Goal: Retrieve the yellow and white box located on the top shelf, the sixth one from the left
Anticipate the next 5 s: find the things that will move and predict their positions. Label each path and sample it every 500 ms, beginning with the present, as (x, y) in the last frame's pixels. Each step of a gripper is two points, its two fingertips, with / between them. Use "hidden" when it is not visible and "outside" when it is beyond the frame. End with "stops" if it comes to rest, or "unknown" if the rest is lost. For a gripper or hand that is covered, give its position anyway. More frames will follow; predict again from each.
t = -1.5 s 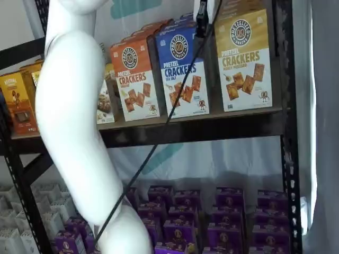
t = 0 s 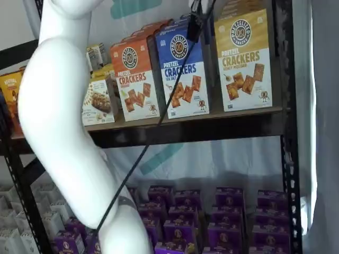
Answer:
black-fingered gripper: (192, 41)/(204, 33) (199, 36)/(209, 31) (208, 36)/(216, 31) (215, 36)/(222, 31) (217, 37)/(224, 32) (219, 37)/(226, 32) (223, 37)/(229, 33) (226, 38)/(231, 33) (225, 39)/(228, 35) stops

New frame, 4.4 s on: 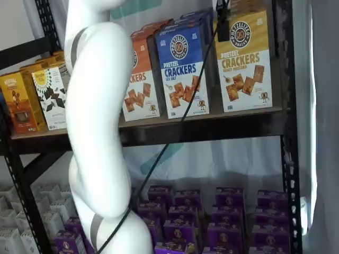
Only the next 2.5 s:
yellow and white pretzel crackers box: (244, 62) (244, 63) (244, 63) (244, 62) (238, 61) (231, 72)
black-fingered gripper: (224, 41)/(227, 37) (225, 41)/(227, 37) (226, 41)/(228, 36) (226, 40)/(229, 36) (219, 38)/(222, 34) (209, 49)/(213, 45)

